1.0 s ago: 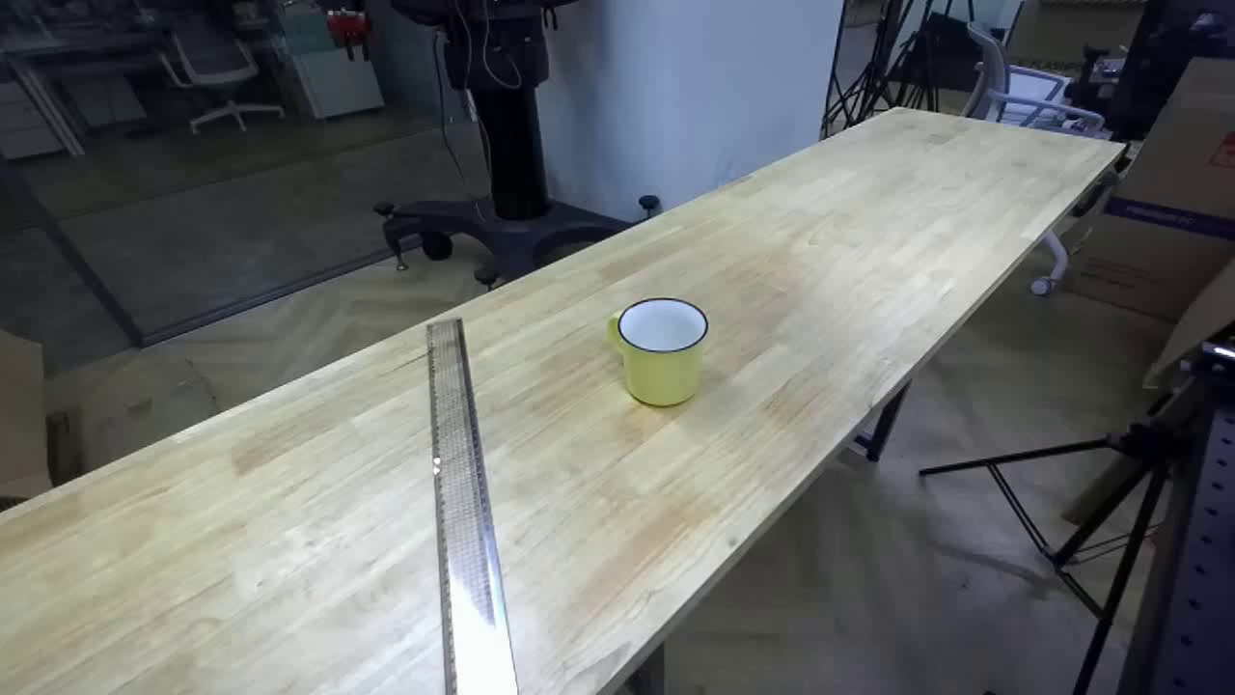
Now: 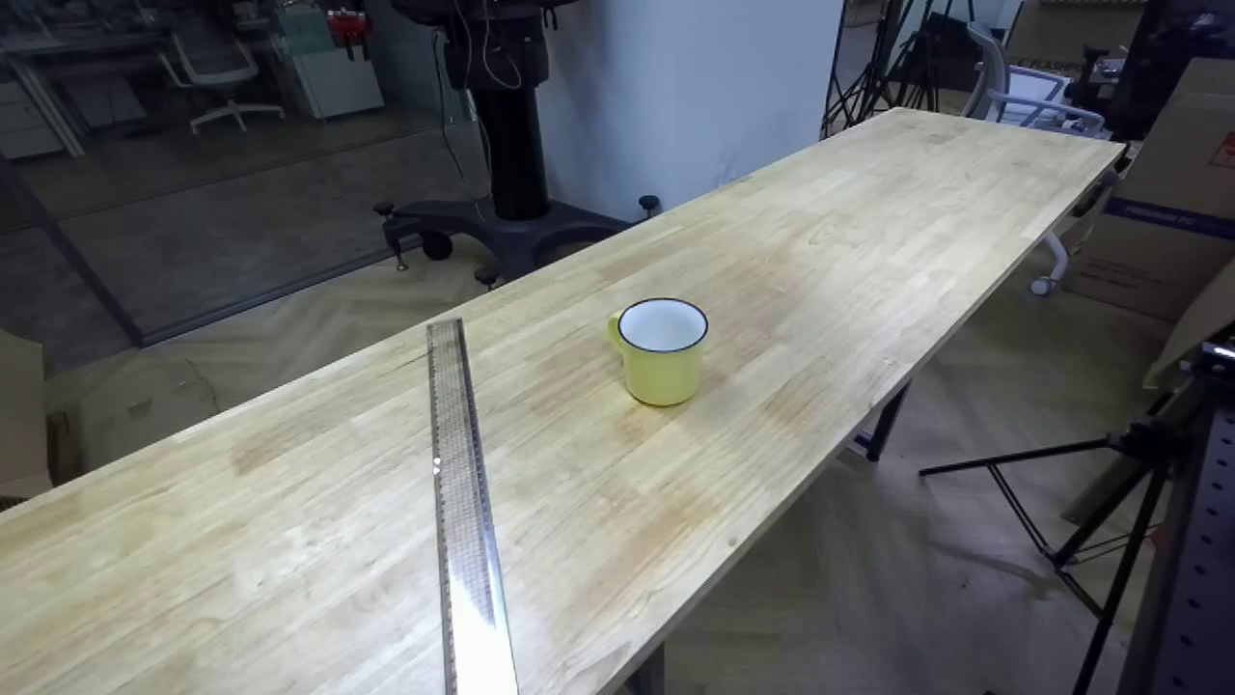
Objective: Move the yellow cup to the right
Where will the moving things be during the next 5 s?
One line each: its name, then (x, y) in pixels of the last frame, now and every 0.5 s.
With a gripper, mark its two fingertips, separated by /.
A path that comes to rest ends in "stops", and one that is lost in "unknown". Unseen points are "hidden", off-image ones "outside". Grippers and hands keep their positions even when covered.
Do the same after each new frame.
gripper: outside outside (862, 75)/(782, 92) (813, 165)/(746, 191) (800, 157)/(737, 189) (763, 217)/(705, 251) (744, 260)/(687, 290) (743, 277)/(687, 304) (750, 279)/(695, 306) (745, 289)/(692, 314) (733, 300)/(681, 325)

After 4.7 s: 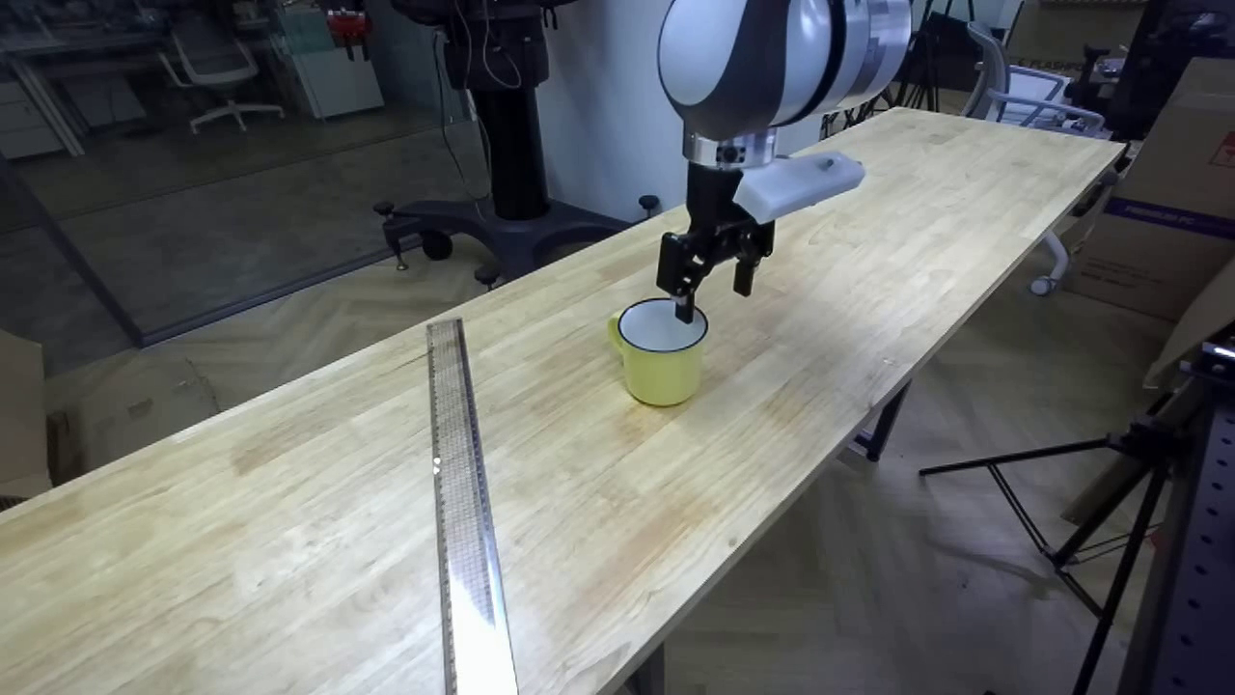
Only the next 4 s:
yellow cup: (660, 351) (660, 351) (660, 351) (660, 350) (694, 326) (727, 304) (742, 300) stops
gripper: (740, 293)/(687, 318) (721, 312)/(679, 332) (693, 331)/(679, 340) (690, 335)/(685, 338) (728, 313)/(723, 316) (765, 297)/(759, 298) (785, 292)/(770, 295) (798, 259)/(749, 268) (789, 219)/(720, 228)

